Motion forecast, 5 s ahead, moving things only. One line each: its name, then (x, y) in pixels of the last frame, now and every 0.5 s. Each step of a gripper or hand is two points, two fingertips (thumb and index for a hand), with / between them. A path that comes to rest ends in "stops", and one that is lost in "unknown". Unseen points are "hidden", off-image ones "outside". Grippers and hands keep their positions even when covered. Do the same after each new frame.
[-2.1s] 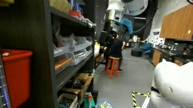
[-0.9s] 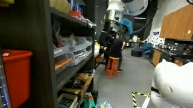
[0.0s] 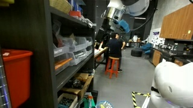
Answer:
hand on the left: outside outside outside outside outside outside outside (140, 55)/(139, 56) (143, 58)/(141, 59) (145, 62)/(144, 63) (142, 67)/(141, 68)
hand on the right: outside outside outside outside outside outside outside (158, 49)/(159, 51) (175, 50)/(176, 52) (192, 51)/(192, 52) (192, 51)/(192, 52)
gripper: (102, 49)/(96, 50) (96, 42)/(89, 44) (90, 28)/(82, 28) (87, 18)/(78, 15) (84, 14)/(74, 13) outside outside outside outside/(76, 5) outside outside

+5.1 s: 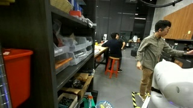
hand on the left: (141, 68)/(140, 70) outside outside outside outside outside (162, 67)/(160, 69) (149, 68)/(148, 70) (154, 70)/(153, 72) outside outside
hand on the right: (192, 51)/(192, 52) outside outside outside outside outside (168, 39)/(170, 38) (168, 42)/(169, 41) (178, 44)/(181, 44) outside outside

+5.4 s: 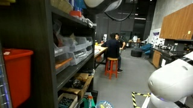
small orange and grey plastic part: hidden hidden hidden hidden hidden hidden (97, 5) (97, 15) (94, 24) (91, 27) (89, 24)
gripper: outside outside outside outside outside outside (103, 4)/(98, 3) (102, 16)/(97, 16) (98, 24)/(94, 25) (95, 25)/(91, 26) (94, 22)/(90, 23)

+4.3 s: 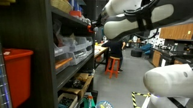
small orange and grey plastic part: (92, 29) (90, 23) (87, 26) (86, 28) (89, 32) (92, 35) (90, 36) (85, 35) (83, 34) (82, 34) (80, 34)
gripper: (96, 28)/(92, 28) (94, 22)/(90, 23) (92, 24)/(88, 25) (89, 26)/(85, 27) (92, 28)/(89, 30) (95, 33)/(92, 34) (94, 35)/(91, 35) (89, 34)/(85, 34) (88, 32)/(84, 32) (85, 32)/(82, 33) (84, 32)/(81, 32)

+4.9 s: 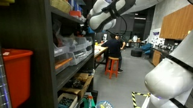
gripper: (84, 32)/(81, 32) (83, 33)/(80, 33) (83, 34)/(80, 34) (84, 34)/(78, 34) (86, 32)/(78, 33) (84, 30)/(75, 32) (84, 21)/(74, 22) (90, 8)/(79, 8) outside outside outside

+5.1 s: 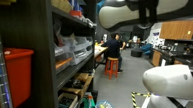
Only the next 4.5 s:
hand on the left: outside outside outside outside outside (146, 60)/(147, 61) (142, 54)/(143, 55) (137, 53)/(137, 54) (131, 49)/(131, 50) outside
gripper: outside outside/(88, 0) (106, 3)/(96, 5) (102, 8)/(93, 8) (102, 8)/(93, 8) (100, 6)/(92, 3) (97, 5)/(89, 2) (92, 5)/(85, 4) (89, 7)/(81, 5) (86, 12)/(79, 10)

